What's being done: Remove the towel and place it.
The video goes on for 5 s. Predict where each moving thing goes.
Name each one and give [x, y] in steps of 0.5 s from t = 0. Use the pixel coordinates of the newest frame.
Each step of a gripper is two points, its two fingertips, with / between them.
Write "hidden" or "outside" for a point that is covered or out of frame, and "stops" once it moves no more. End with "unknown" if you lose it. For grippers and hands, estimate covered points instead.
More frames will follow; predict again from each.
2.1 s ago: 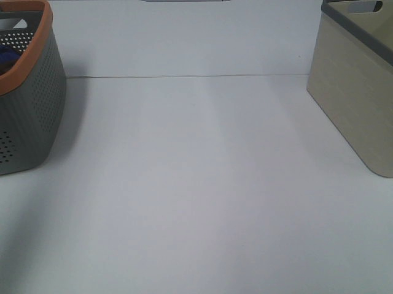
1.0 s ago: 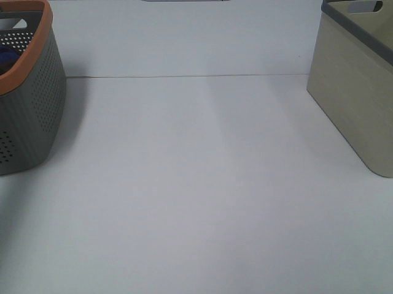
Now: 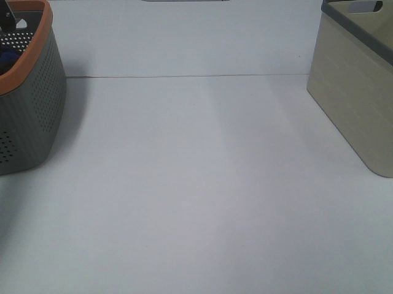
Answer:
brown towel: [4, 69] [4, 69] [4, 69] [4, 68] [4, 65] [4, 65] [5, 58] [8, 41] [48, 44] [108, 65] [217, 69]
right gripper: outside outside outside outside outside outside outside outside outside [352, 110]/[355, 107] [349, 88]/[352, 85]

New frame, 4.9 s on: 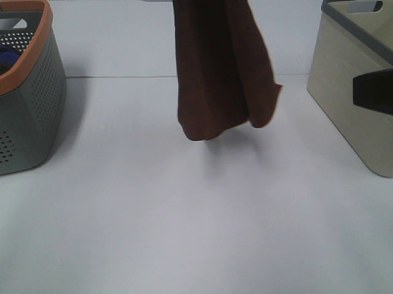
brown towel: [221, 66] [192, 86] [206, 87] [204, 84] [203, 81] [205, 83] [208, 85] [200, 85] [201, 86] [200, 85] [196, 86]
right gripper: [353, 92]/[356, 89] [324, 61]/[327, 58] [308, 33]/[311, 31] [286, 47]/[290, 45] [265, 61]/[268, 59] [243, 74]/[254, 68] [208, 98]/[235, 80] [187, 101]/[211, 84] [186, 111]/[209, 96] [175, 123]/[197, 107] [173, 136]/[186, 125]

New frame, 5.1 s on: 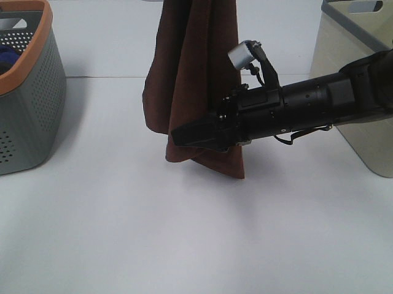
brown towel: [196, 86] [193, 88] [176, 93] [179, 82] [183, 78] [184, 60] [186, 42] [191, 76] [192, 103] [190, 122] [193, 136]
left gripper: outside outside outside outside outside outside [133, 6]/[136, 5] [125, 55]/[129, 54] [115, 102]/[119, 100] [105, 144]/[108, 141] [102, 154]/[106, 151]
right gripper: [173, 137]/[184, 128] [180, 143]/[183, 139] [197, 149]/[200, 145] [263, 124]/[266, 120] [276, 62]/[279, 59] [257, 30]/[259, 27] [251, 21]/[254, 18] [260, 75]/[264, 73] [265, 117]/[269, 116] [266, 150]/[270, 150] [272, 184]/[278, 184]

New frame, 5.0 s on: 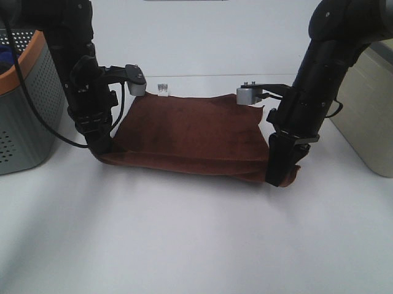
brown towel: [193, 136] [195, 151] [197, 156] stops
left gripper: [102, 154]/[106, 151] [107, 163]/[113, 151] [112, 152]/[118, 137] [113, 137]/[118, 124] outside outside outside outside outside outside outside
right gripper: [272, 184]/[278, 184] [260, 186]/[283, 176] [247, 147]/[283, 142] [241, 110]/[282, 108] outside outside outside outside outside outside outside

